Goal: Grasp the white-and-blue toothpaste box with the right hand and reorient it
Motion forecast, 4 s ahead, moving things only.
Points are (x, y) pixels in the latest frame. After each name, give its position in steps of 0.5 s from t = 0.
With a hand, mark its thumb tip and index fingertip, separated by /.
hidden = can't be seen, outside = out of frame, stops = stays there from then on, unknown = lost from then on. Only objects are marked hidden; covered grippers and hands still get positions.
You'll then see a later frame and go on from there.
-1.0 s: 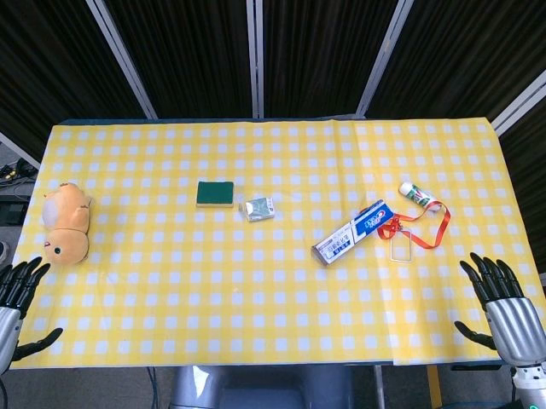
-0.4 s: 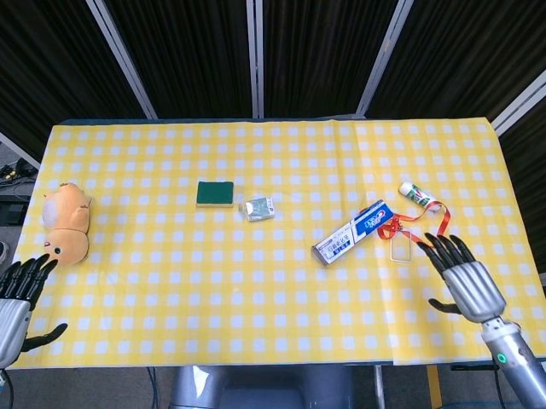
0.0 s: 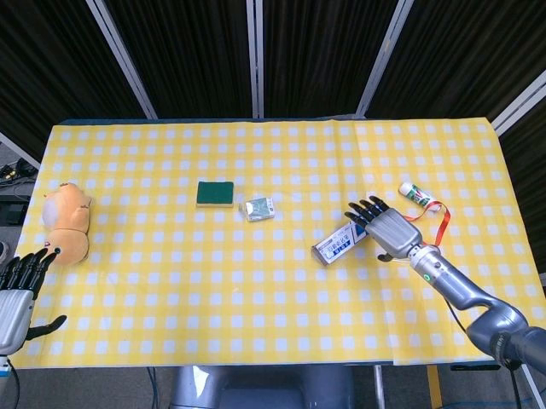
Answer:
white-and-blue toothpaste box: (352, 233) (352, 233) (351, 233) (361, 208) (357, 186) (347, 174) (359, 160) (366, 169) (344, 209)
toothpaste tube: hidden hidden hidden hidden hidden hidden (306, 220) (287, 253) (278, 260)
left robot hand: (66, 317)/(57, 253) (59, 313)/(47, 251) (62, 314)/(51, 251) (63, 315)/(50, 252) (61, 316)/(47, 251) (60, 316)/(45, 251) (60, 316)/(45, 251) (62, 317)/(49, 253) (62, 317)/(50, 253)
right robot hand: (379, 257)/(346, 214) (374, 247)/(336, 210) (361, 240)/(343, 215) (371, 221)/(345, 198) (367, 197)/(333, 189) (362, 183)/(319, 182) (374, 173)/(330, 165) (377, 182)/(352, 161) (359, 221)/(334, 190)

